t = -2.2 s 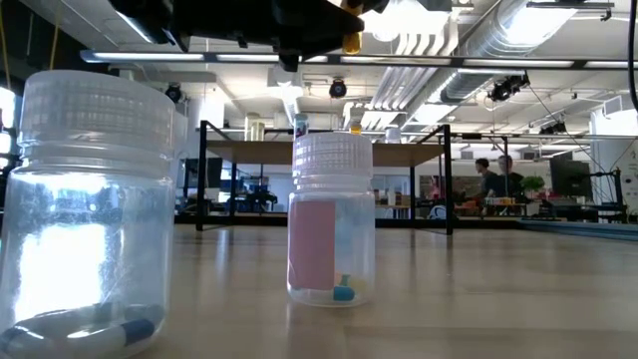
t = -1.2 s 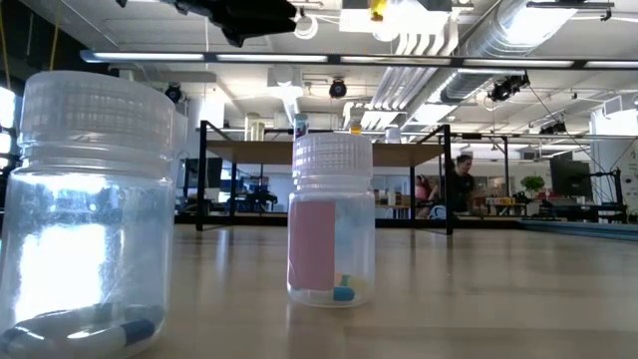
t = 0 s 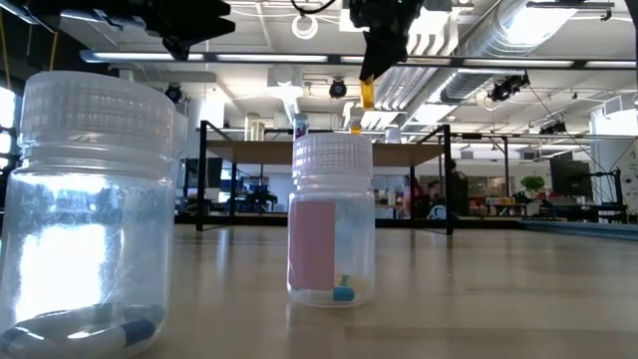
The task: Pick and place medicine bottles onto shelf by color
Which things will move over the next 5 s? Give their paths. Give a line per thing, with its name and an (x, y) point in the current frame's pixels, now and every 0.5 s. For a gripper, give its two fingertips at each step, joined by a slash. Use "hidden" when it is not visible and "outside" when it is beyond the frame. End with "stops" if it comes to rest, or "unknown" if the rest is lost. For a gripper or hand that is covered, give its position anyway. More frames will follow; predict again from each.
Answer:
amber bottle with white cap: (367, 89) (363, 101) (359, 114) (356, 124) stops
robot's left gripper: (236, 26)/(233, 12) (236, 28)/(233, 14) (236, 28)/(233, 14) (236, 28)/(233, 14) (236, 29)/(233, 15) (236, 29)/(233, 16) (229, 50)/(222, 36) (221, 54)/(206, 33) (192, 92)/(132, 51) (187, 130)/(101, 101) (175, 199)/(15, 170)
robot's right gripper: (362, 81)/(365, 84) (380, 98)/(383, 101) (351, 98)/(355, 101) (351, 123)/(355, 125) (351, 124)/(356, 126) (349, 110)/(356, 114) (368, 103)/(373, 107) (389, 89)/(394, 94) (400, 89)/(404, 93) (398, 88)/(401, 92) (377, 76)/(382, 81)

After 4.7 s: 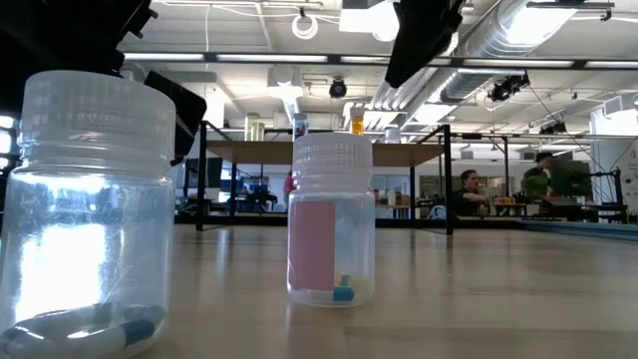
clear bottle with blue-white capsules: (90, 219) (90, 219) (91, 218) (112, 203) (200, 143) (263, 99) (280, 88) (283, 89) (286, 86) (290, 82) (293, 85)
robot's left gripper: (184, 150)/(87, 121) (166, 234)/outside (187, 326)/outside (150, 321)/outside (244, 190)/(203, 169) (284, 120)/(272, 109) (294, 113)/(293, 107) (295, 113)/(295, 109) (299, 107)/(299, 103) (302, 102)/(303, 97) (298, 110)/(298, 103)
robot's right gripper: (389, 83)/(393, 87) (377, 76)/(382, 81) (373, 73)/(378, 79) (374, 71)/(379, 77) (386, 10)/(389, 23) outside/(374, 14) (318, 4)/(318, 18) (283, 37)/(284, 47) (278, 55)/(280, 64) (280, 58)/(281, 66) (285, 61)/(286, 68)

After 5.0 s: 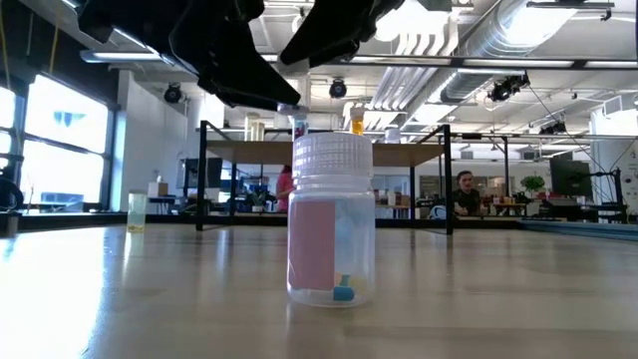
clear bottle with blue-white capsules: (293, 85) hidden hidden hidden (402, 124) (405, 128) stops
robot's left gripper: (298, 110)/(298, 103) (278, 91)/(276, 81) (263, 91)/(262, 83) (254, 113)/(253, 108) (249, 101)/(247, 91) (249, 100)/(247, 90) (249, 100)/(247, 90) (249, 100)/(245, 88) (231, 102)/(228, 87) (163, 134)/(160, 123) (134, 134)/(143, 131)
robot's right gripper: (285, 61)/(286, 68) (325, 14)/(328, 19) (380, 40)/(385, 43) (390, 95)/(397, 98) (393, 120)/(399, 122) (394, 122)/(402, 125) (394, 122)/(404, 125) (389, 108)/(399, 112) (398, 80)/(405, 89) (395, 62)/(401, 74) (390, 56)/(396, 68)

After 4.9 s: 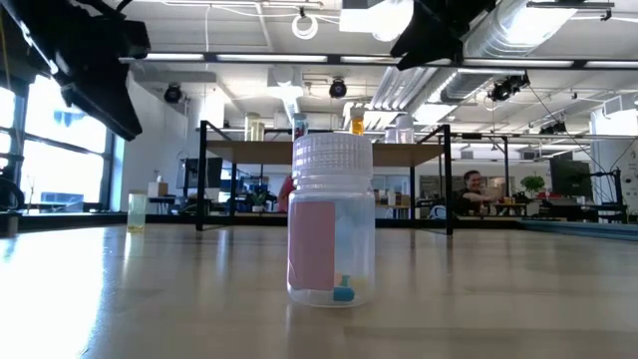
pale yellow bottle: (137, 211) (137, 211) (137, 211) (137, 211) (137, 211) (137, 211) (136, 198) (134, 171) (177, 107) (213, 81) (226, 99)
robot's left gripper: (133, 137)/(139, 134) (119, 151)/(135, 151) (127, 160)/(144, 160) (128, 177)/(146, 180) (130, 191)/(148, 197) (131, 193)/(145, 198) (134, 194)/(141, 197) (132, 170)/(137, 171) (172, 91)/(176, 87) (235, 63)/(238, 61) (239, 99)/(241, 100)

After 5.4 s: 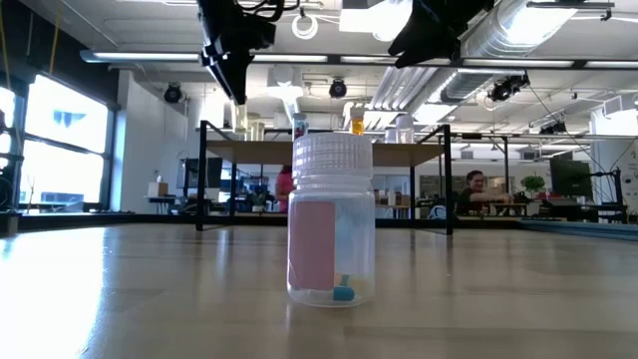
robot's left gripper: (237, 103)/(240, 103) (243, 113)/(246, 114) (246, 114)/(249, 115) (244, 115)/(248, 117) (249, 108)/(253, 110) (251, 72)/(254, 71) (236, 74)/(237, 71) (212, 107)/(210, 103) (206, 117)/(203, 113) stops
robot's right gripper: (389, 55)/(395, 67) (389, 55)/(395, 67) (389, 55)/(395, 67) (389, 55)/(395, 67) (389, 55)/(395, 67) (390, 48)/(394, 63) (412, 51)/(406, 67) (416, 79)/(393, 95) (393, 103)/(356, 123) (376, 55)/(320, 88) (358, 167)/(305, 177)

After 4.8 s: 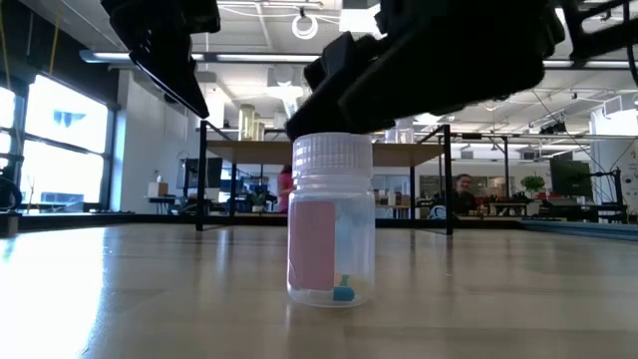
clear bottle with pink label: (332, 219) (332, 219) (316, 165) (346, 55) (372, 74) (398, 93) (416, 111) (407, 126) (407, 129) (408, 128) (412, 127)
robot's right gripper: (355, 117)/(302, 136) (352, 174)/(303, 182) (321, 132)/(300, 135) (341, 40)/(338, 38) (387, 1)/(389, 2) (415, 68)/(419, 68) (407, 100)/(413, 102) (397, 115)/(403, 116) (399, 120)/(404, 122) (400, 121)/(406, 124) (401, 123)/(410, 126)

